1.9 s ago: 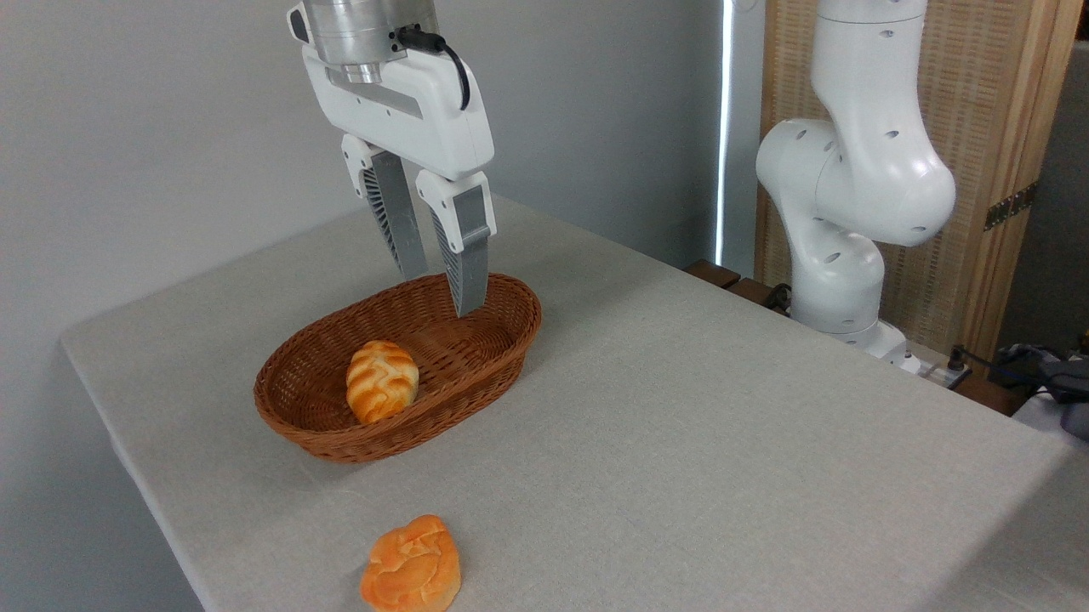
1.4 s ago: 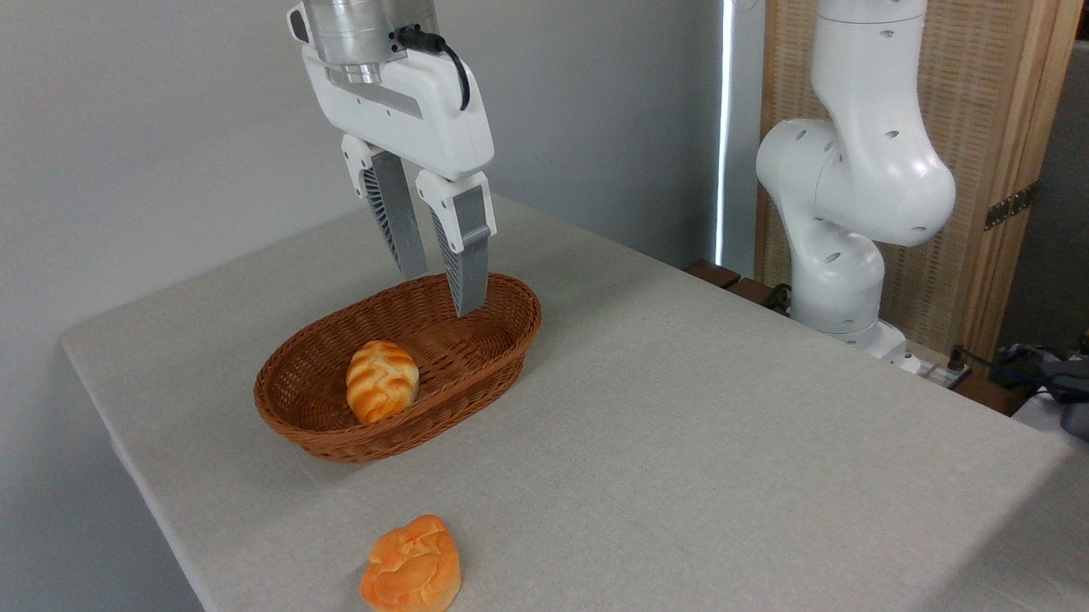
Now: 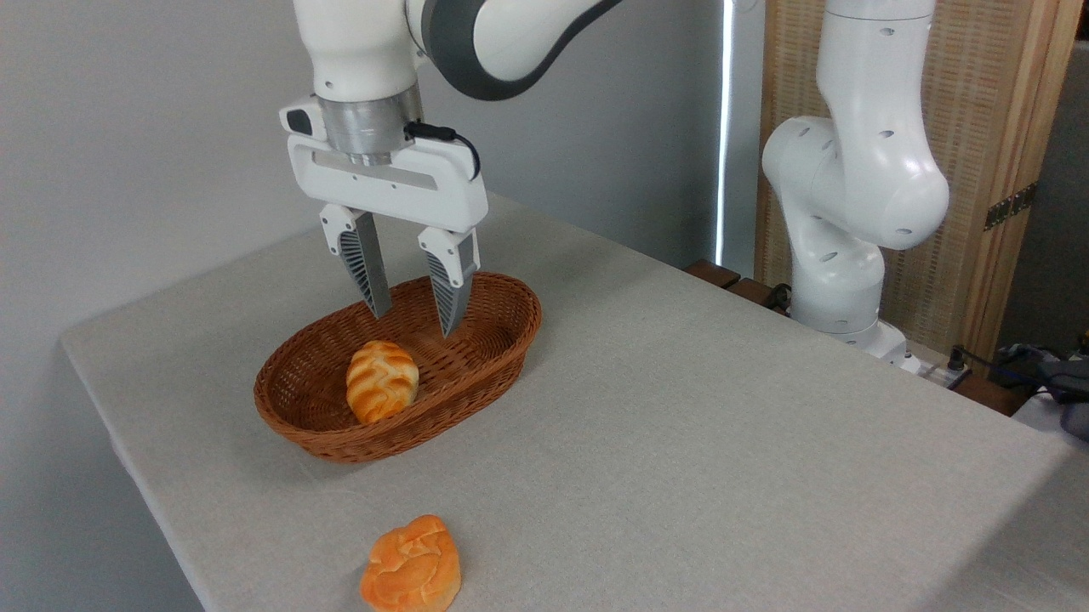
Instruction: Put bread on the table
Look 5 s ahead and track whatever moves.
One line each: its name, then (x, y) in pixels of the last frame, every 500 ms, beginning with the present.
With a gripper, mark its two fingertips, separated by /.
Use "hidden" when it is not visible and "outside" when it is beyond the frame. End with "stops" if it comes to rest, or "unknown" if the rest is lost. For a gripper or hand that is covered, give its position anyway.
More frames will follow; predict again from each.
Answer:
long braided bread: (383, 381) (381, 380) (380, 379) (381, 381) (380, 381) (380, 381) (379, 380) (379, 378) (390, 368) (417, 335) (449, 316)
robot gripper: (383, 316)/(449, 335) (366, 352)/(441, 359) (351, 381)/(433, 379) (348, 379)/(431, 376) (344, 385)/(425, 384) (341, 391)/(418, 394) (345, 386)/(415, 391) (352, 379)/(413, 385) (366, 361)/(420, 369) (397, 325)/(441, 338) (439, 311)/(467, 329)

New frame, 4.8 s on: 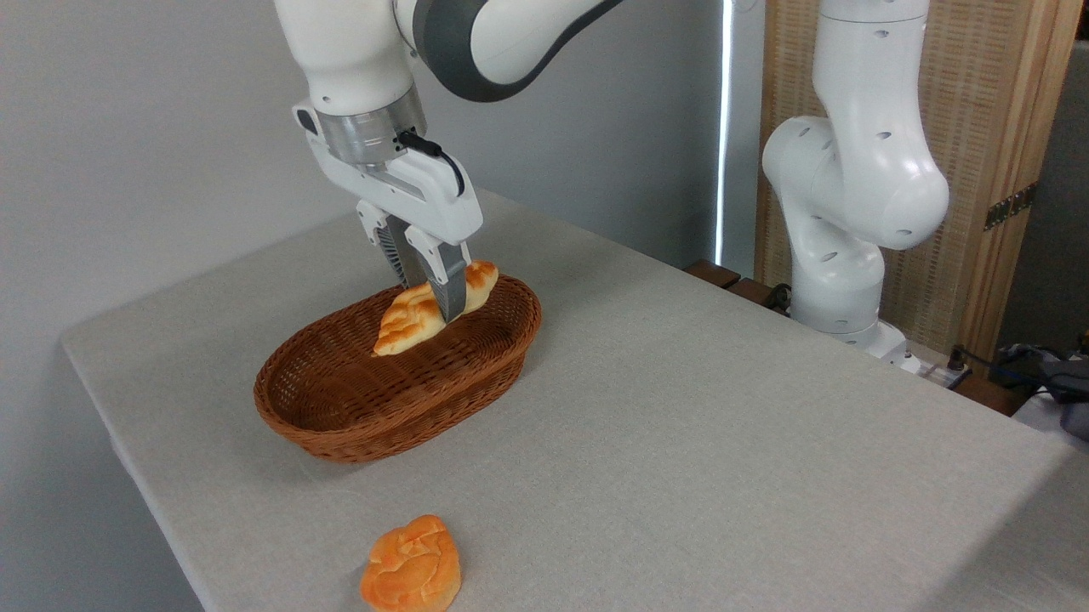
long braided bread: (434, 308) (471, 328) (568, 396) (582, 408) (577, 442) (584, 449) stops
robot gripper: (420, 301)/(454, 318) (468, 326)/(485, 345) (560, 394)/(580, 413) (575, 408)/(597, 427) (563, 398)/(602, 430) (487, 347)/(536, 367) (399, 270)/(459, 299) (380, 258)/(440, 288) (388, 259)/(443, 292) (398, 260)/(450, 296) (407, 258)/(462, 295)

